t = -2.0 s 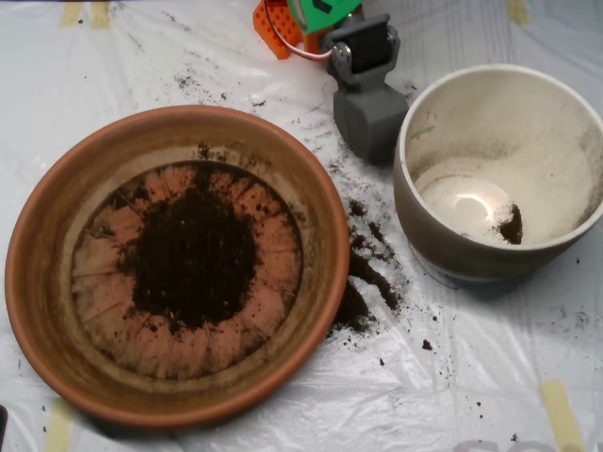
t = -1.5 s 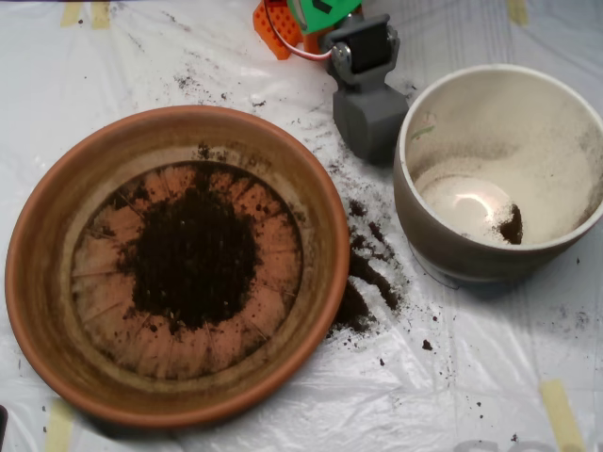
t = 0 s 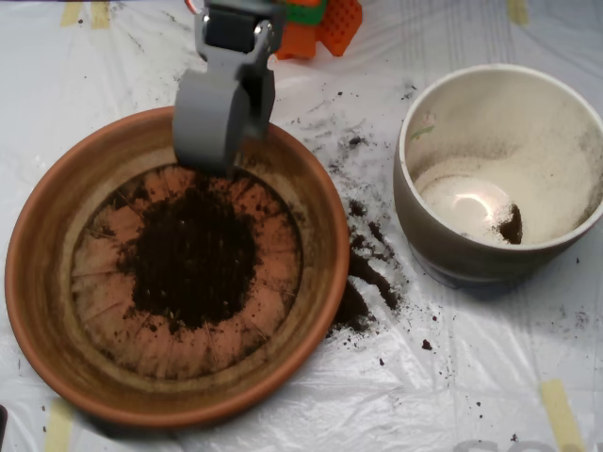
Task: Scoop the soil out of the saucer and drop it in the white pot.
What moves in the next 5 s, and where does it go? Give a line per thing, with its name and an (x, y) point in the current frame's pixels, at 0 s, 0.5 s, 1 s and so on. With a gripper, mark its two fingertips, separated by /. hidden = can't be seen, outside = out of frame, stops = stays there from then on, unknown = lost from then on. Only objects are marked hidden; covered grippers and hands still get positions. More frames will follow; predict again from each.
gripper: (220, 146)/(190, 158) (201, 182)/(150, 226) (171, 210)/(106, 259) (171, 227)/(110, 285) (165, 242)/(138, 268) (168, 237)/(167, 239) (191, 221)/(190, 223) (268, 184)/(267, 185) (388, 150)/(389, 151) (502, 137)/(508, 138) (503, 131)/(601, 153)

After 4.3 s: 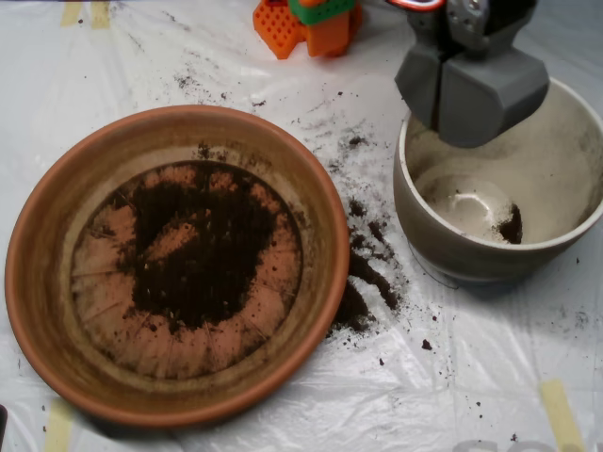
gripper: (478, 140)/(480, 140) (498, 136)/(584, 156) (502, 130)/outside (438, 157)/(497, 208) (276, 202)/(244, 265) (230, 228)/(176, 298) (229, 229)/(174, 308) (217, 236)/(167, 302) (206, 239)/(202, 243) (203, 237)/(203, 238) (233, 209)/(232, 209)

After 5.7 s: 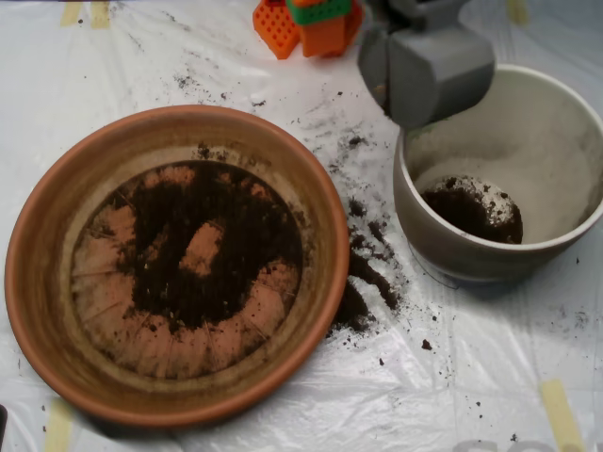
gripper: (429, 123)/(429, 123) (514, 100)/(514, 100) (510, 109)/(548, 111) (514, 104)/outside (482, 126)/(570, 142) (297, 184)/(286, 230) (199, 212)/(159, 264) (186, 214)/(155, 261) (181, 215)/(178, 219) (198, 212)/(197, 213) (286, 163)/(286, 163)

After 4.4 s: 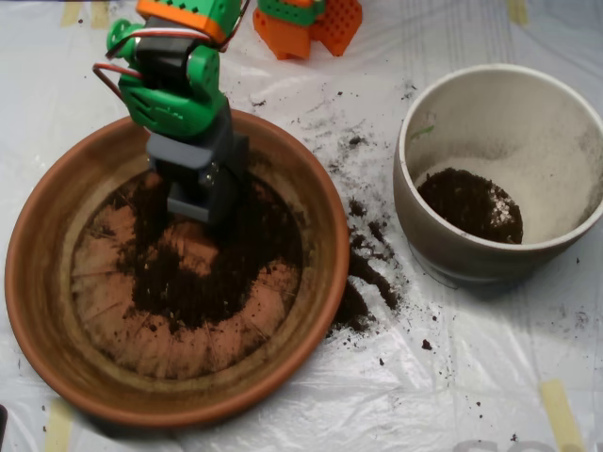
gripper: (200, 211)/(200, 211) (247, 179)/(246, 179) (433, 129)/(434, 130) (481, 142)/(554, 164) (473, 139)/(547, 169) (287, 173)/(274, 221) (226, 201)/(201, 273) (239, 224)/(236, 291) (247, 234)/(251, 274) (246, 238)/(249, 273) (239, 219)/(239, 220)

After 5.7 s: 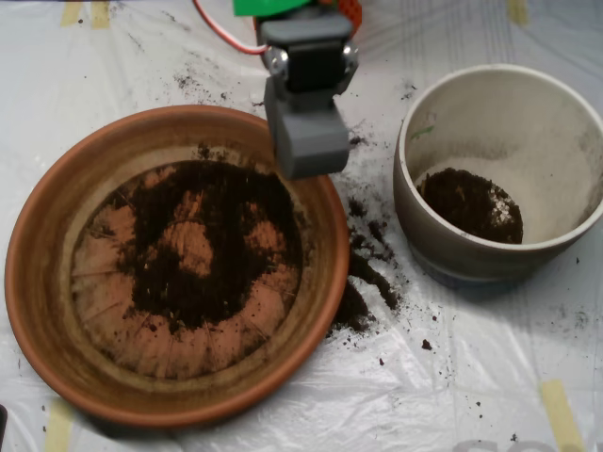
gripper: (305, 174)/(305, 175) (447, 119)/(449, 120) (465, 146)/(548, 173) (458, 135)/(541, 167) (269, 174)/(272, 236) (225, 201)/(215, 292) (210, 223)/(200, 324) (213, 237)/(211, 326) (208, 235)/(205, 272) (201, 223)/(201, 225) (242, 201)/(242, 201)

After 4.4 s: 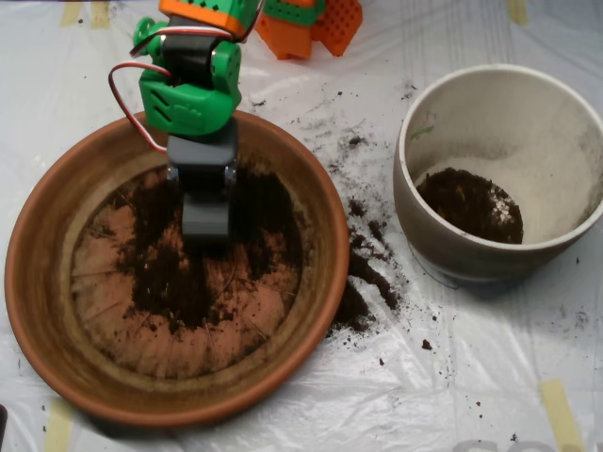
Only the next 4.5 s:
gripper: (199, 227)/(197, 237) (230, 206)/(230, 206) (310, 159)/(310, 159) (470, 122)/(470, 122) (475, 116)/(582, 133) (401, 140)/(451, 186) (239, 180)/(220, 243) (187, 225)/(162, 303) (175, 248)/(152, 348) (178, 255)/(169, 342)

